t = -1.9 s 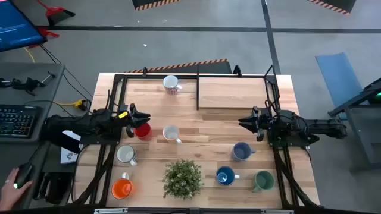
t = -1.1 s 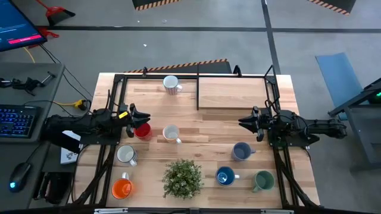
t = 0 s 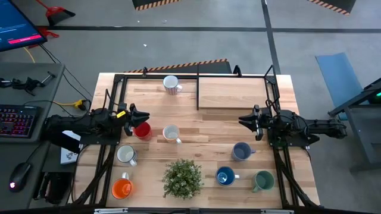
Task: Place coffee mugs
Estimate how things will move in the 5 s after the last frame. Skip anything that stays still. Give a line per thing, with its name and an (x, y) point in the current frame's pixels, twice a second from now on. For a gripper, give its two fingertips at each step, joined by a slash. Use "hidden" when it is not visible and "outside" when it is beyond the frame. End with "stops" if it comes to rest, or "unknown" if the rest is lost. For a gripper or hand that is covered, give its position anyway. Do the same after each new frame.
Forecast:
gray-blue mug: (242, 152) (242, 152) (242, 152) (242, 152) (242, 152) (242, 152) (242, 152) (242, 152) (242, 150) (243, 147) (241, 139)
robot's left gripper: (150, 115)/(149, 118) (147, 106)/(147, 109) stops
robot's right gripper: (239, 121)/(239, 119) (248, 110)/(248, 107) (249, 104)/(250, 101) (244, 109)/(245, 106) (239, 117)/(240, 114) (242, 124)/(243, 121) (242, 137)/(243, 134) (242, 144)/(242, 141) (238, 146)/(238, 143) (239, 148)/(240, 148) (242, 133)/(242, 132)

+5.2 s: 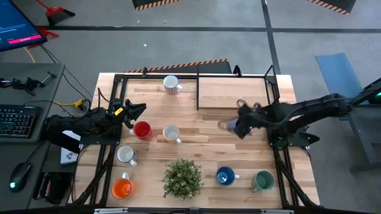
gray-blue mug: (237, 125) (233, 95) (228, 81) (221, 82) (213, 83) (208, 83) stops
robot's right gripper: (238, 119)/(238, 118) (237, 88)/(238, 88) (231, 76)/(231, 76) (217, 73)/(217, 73) (212, 78)/(213, 78) (210, 78)/(210, 78) (209, 78)/(210, 77) (208, 75)/(210, 73) (204, 72)/(207, 69) (209, 99)/(210, 95) (234, 130)/(235, 127)

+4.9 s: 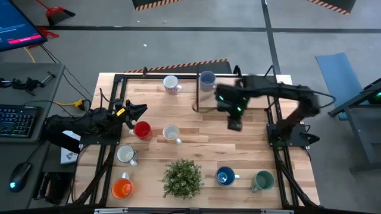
green mug: (263, 181) (263, 181) (263, 181) (263, 181) hidden hidden (249, 143) (244, 118) (242, 93) (236, 82) (228, 78)
robot's right gripper: (231, 126)/(232, 122) (247, 152)/(248, 148) (262, 169)/(263, 165) (265, 173)/(265, 168) (260, 174)/(260, 169) (262, 174)/(263, 172) (263, 150)/(263, 150) (252, 116)/(252, 116) (252, 90)/(252, 90) (241, 79)/(241, 79) (234, 76)/(234, 76)

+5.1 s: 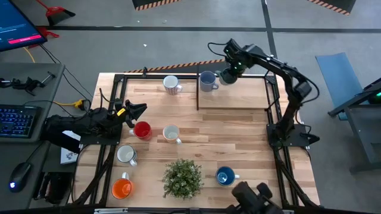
robot's right gripper: (233, 75)/(233, 75) (230, 78)/(230, 78) (230, 78)/(230, 78) (230, 78)/(231, 78) (228, 79)/(231, 77) (226, 74)/(230, 72) (231, 65)/(235, 63) (236, 73)/(240, 71) (231, 77)/(235, 75) (233, 67)/(237, 65) (213, 93)/(214, 89)

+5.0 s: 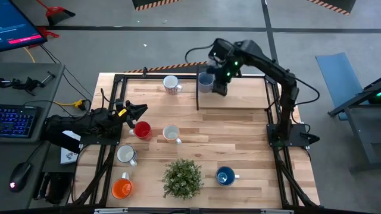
white patterned mug: (171, 85) (171, 85) (171, 85) (171, 85) (171, 85) (171, 85) (171, 85) (172, 87) (175, 95) (180, 105) (187, 112)
robot's left gripper: (147, 106)/(148, 108) (146, 106)/(146, 108) (144, 83)/(146, 86) (166, 86)/(167, 88) (172, 88)/(173, 91) (170, 85)/(171, 87) (170, 89)/(171, 92) (173, 94)/(173, 94) (176, 104)/(176, 105) (179, 113)/(179, 114) (185, 120)/(185, 120)
robot's right gripper: (213, 93)/(214, 89) (225, 128)/(226, 123) (220, 131)/(221, 126) (223, 127)/(224, 123) (249, 106)/(252, 102) (254, 102)/(258, 99) stops

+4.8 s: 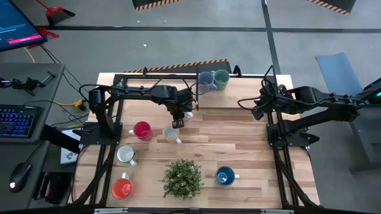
white patterned mug: (183, 111) (193, 113) (200, 116) (204, 118) (207, 120) stops
robot's left gripper: (183, 117)/(183, 118) (190, 122)/(190, 122) (204, 123)/(204, 123) (209, 128)/(209, 129) (208, 126)/(208, 128) (213, 122)/(212, 127) (190, 120)/(190, 126) (156, 120)/(155, 126) (145, 114)/(146, 119) (147, 107)/(148, 112) (146, 105)/(148, 111)
robot's right gripper: (255, 101)/(259, 98) (250, 101)/(254, 98) (250, 100)/(254, 97) (259, 99)/(263, 96) (259, 99)/(263, 97) (260, 99)/(265, 97) (262, 100)/(266, 98) (234, 115)/(237, 111) (219, 107)/(222, 104) (214, 110)/(217, 107) (213, 115)/(216, 111)

